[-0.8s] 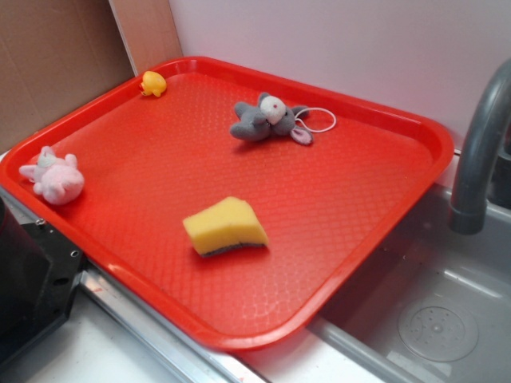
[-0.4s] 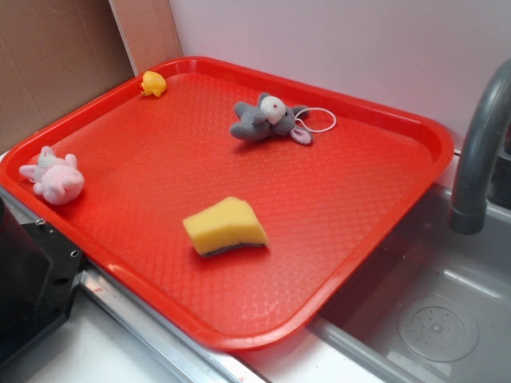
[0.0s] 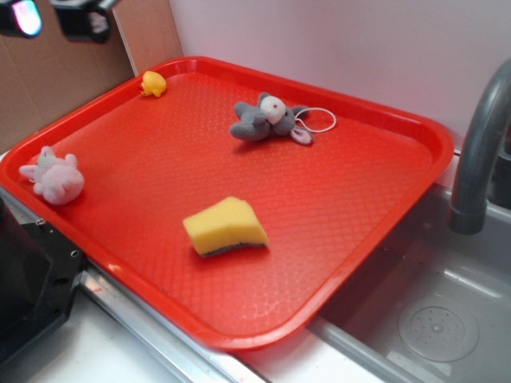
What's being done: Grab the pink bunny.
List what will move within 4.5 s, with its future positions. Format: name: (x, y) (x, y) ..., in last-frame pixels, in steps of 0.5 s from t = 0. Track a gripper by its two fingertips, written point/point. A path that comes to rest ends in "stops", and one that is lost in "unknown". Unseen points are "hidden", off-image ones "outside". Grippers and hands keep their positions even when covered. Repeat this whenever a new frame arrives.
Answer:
pink plush bunny: (56, 177) (56, 177) (56, 177) (55, 178) (52, 180) (71, 179) (88, 173) (92, 139) (97, 105) (101, 77)
robot's right gripper: (38, 37)/(94, 41) (33, 100)/(98, 92) (30, 108)/(95, 88) (32, 150)/(94, 135) (10, 183)/(73, 168) (38, 186)/(98, 174) (98, 174)/(146, 168) (98, 175)/(121, 176) (97, 78)/(115, 81) (145, 40)/(162, 45)

